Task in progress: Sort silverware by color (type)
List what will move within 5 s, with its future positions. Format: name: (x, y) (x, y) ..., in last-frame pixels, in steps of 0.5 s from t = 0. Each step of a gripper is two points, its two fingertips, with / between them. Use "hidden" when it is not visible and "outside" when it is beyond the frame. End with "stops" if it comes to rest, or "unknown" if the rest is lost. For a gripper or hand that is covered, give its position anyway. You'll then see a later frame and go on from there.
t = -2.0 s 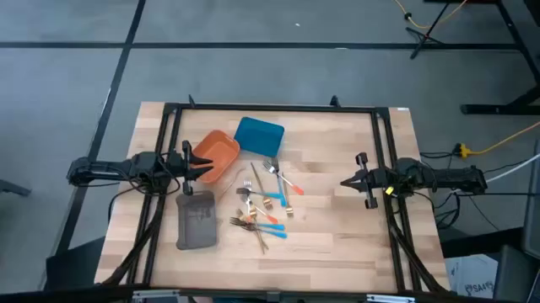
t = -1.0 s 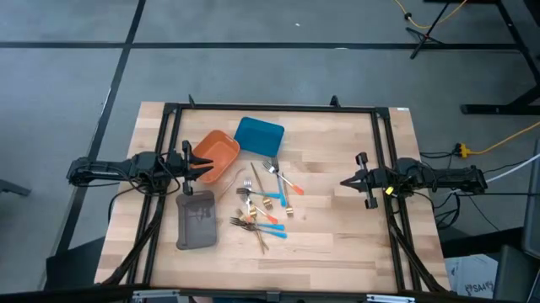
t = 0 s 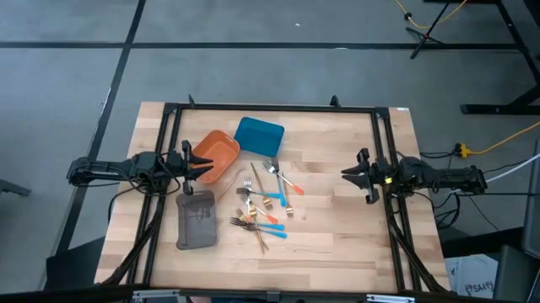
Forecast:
robot's right gripper: (342, 177)/(341, 173) (347, 178)/(344, 165) (330, 173)/(330, 160) (305, 175)/(308, 163) (292, 182)/(295, 170) (290, 183)/(293, 172) (287, 185)/(290, 174) (286, 185)/(289, 174) stops

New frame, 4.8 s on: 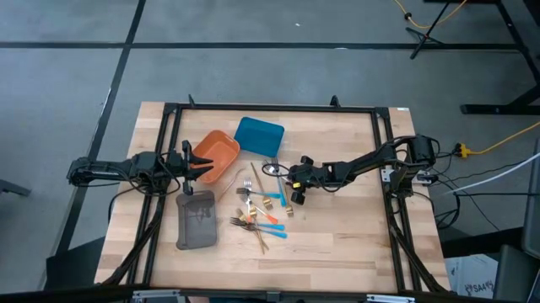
silver fork with orange handle: (283, 178) (283, 179) (281, 175) (280, 171) (277, 165) (269, 138) (266, 116) (265, 126) (264, 136) stops
robot's right gripper: (287, 182)/(289, 178) (288, 181)/(288, 179) (288, 180)/(288, 179) (288, 176)/(288, 176) (280, 166)/(280, 166) (270, 135)/(270, 135) (271, 113)/(271, 113) (268, 134)/(268, 134) stops

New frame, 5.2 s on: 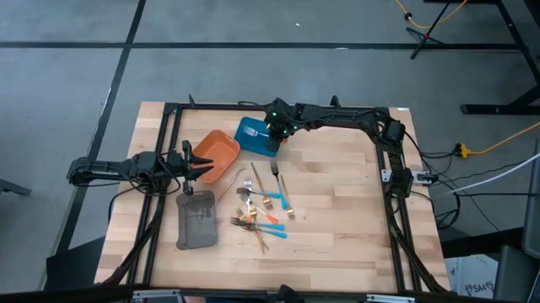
robot's left gripper: (213, 162)/(214, 167) (213, 162)/(214, 167) (213, 162)/(213, 167) (212, 158)/(212, 162) (213, 153)/(213, 157) (235, 157)/(235, 161) (243, 170)/(245, 173) (236, 182)/(238, 186) stops
robot's right gripper: (270, 137)/(271, 136) (269, 137)/(270, 135) (268, 138)/(269, 136) (273, 133)/(274, 130) (290, 149)/(291, 145) (314, 168)/(315, 164) (317, 178)/(318, 174) stops

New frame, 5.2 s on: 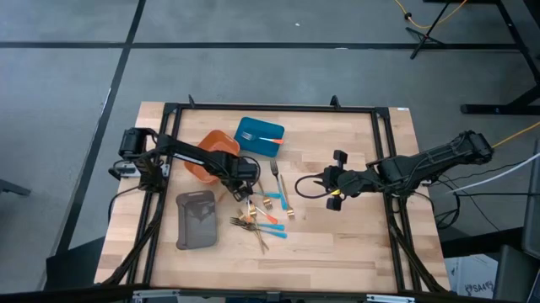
silver fork with orange handle: (229, 185) (230, 185) (231, 184) (236, 178) (244, 167) (269, 146) (282, 144) (284, 150) (286, 156) stops
robot's left gripper: (233, 181)/(235, 185) (233, 181)/(235, 185) (234, 183)/(234, 184) (233, 181)/(233, 181) (244, 165)/(245, 165) (274, 148)/(274, 149) (286, 143)/(286, 143) (289, 151)/(289, 151) stops
robot's right gripper: (314, 181)/(315, 177) (314, 181)/(314, 177) (313, 181)/(314, 177) (313, 181)/(314, 177) (312, 181)/(313, 177) (305, 171)/(306, 166) (296, 158)/(302, 147) (285, 167)/(286, 155) (282, 168)/(283, 158) (282, 163)/(282, 162) (283, 163)/(283, 163)

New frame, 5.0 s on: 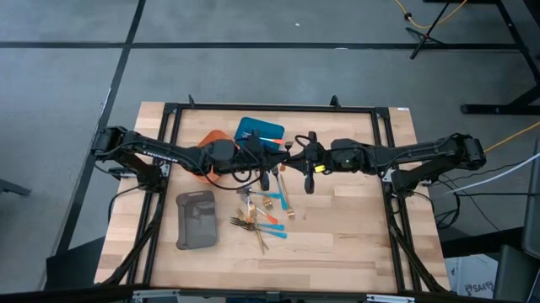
silver fork with orange handle: (286, 156) (287, 156) (292, 139) (287, 125) (279, 125) (275, 129) (270, 133) (268, 134) (267, 135) stops
robot's left gripper: (289, 153)/(289, 153) (288, 153)/(289, 157) (277, 164)/(279, 168) (264, 171)/(265, 175) stops
robot's right gripper: (283, 163)/(283, 163) (286, 162)/(286, 162) (292, 149)/(292, 149) (290, 126)/(290, 126) (278, 139)/(278, 139) (274, 149)/(274, 149) (275, 149)/(275, 149) (275, 144)/(275, 144) (265, 132)/(265, 132) (276, 129)/(276, 129) (274, 132)/(274, 132)

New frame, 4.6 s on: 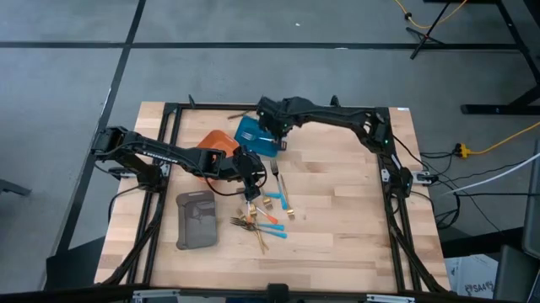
robot's left gripper: (264, 171)/(265, 175) (264, 171)/(265, 175) (264, 171)/(265, 175) (264, 171)/(265, 175) (264, 171)/(265, 175) (264, 171)/(265, 175) (264, 171)/(265, 175) (264, 171)/(265, 175) (263, 171)/(265, 175) (262, 179)/(263, 183) (261, 191)/(262, 195)
robot's right gripper: (276, 131)/(276, 131) (273, 131)/(273, 131) (270, 131)/(270, 131) (276, 126)/(276, 126) (284, 130)/(284, 129) (281, 131)/(281, 131) (279, 132)/(279, 130) (276, 131)/(276, 127) (285, 122)/(285, 117) (299, 110)/(299, 105) (323, 105)/(324, 99)

